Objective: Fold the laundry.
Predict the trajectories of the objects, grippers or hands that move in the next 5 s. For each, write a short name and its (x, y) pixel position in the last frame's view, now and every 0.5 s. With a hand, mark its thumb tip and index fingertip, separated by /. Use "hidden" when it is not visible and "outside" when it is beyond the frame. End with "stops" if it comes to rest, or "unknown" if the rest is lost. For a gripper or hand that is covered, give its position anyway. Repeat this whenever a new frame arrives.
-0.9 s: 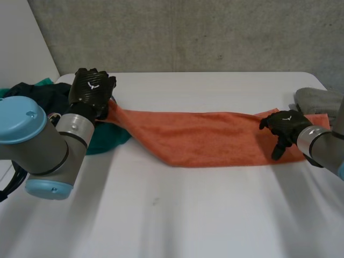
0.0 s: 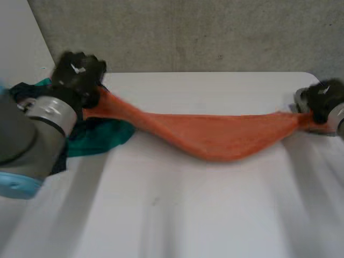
orange towel: (209, 131) (196, 144) (196, 156) (196, 156) (196, 156) (196, 155) (198, 152) (199, 152) (198, 152) (197, 150) (198, 132)
left robot hand: (95, 100)/(102, 78) (69, 89)/(76, 74) (94, 125)/(102, 83) (87, 149)/(101, 116) (89, 157)/(105, 132) (96, 147)/(110, 127) (93, 144)/(105, 127) (100, 140)/(111, 117) (103, 151)/(118, 125) (104, 160)/(120, 138) (107, 150)/(120, 133)
right robot hand: (318, 120)/(306, 105) (321, 74)/(312, 61) (297, 113)/(287, 73) (290, 143)/(280, 119) (288, 158)/(279, 143) (298, 150)/(289, 136) (313, 123)/(304, 110) (306, 116)/(297, 101) (297, 128)/(288, 111) (296, 136)/(286, 119) (295, 138)/(285, 122)

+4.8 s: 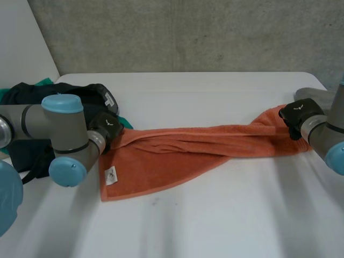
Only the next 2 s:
orange towel: (197, 149) (199, 107) (201, 65) (204, 66) (207, 126)
left robot hand: (107, 150)/(120, 133) outside outside (95, 80)/(100, 66) (82, 154)/(98, 134)
right robot hand: (295, 138)/(285, 122) outside outside (313, 77)/(305, 62) (331, 144)/(320, 131)

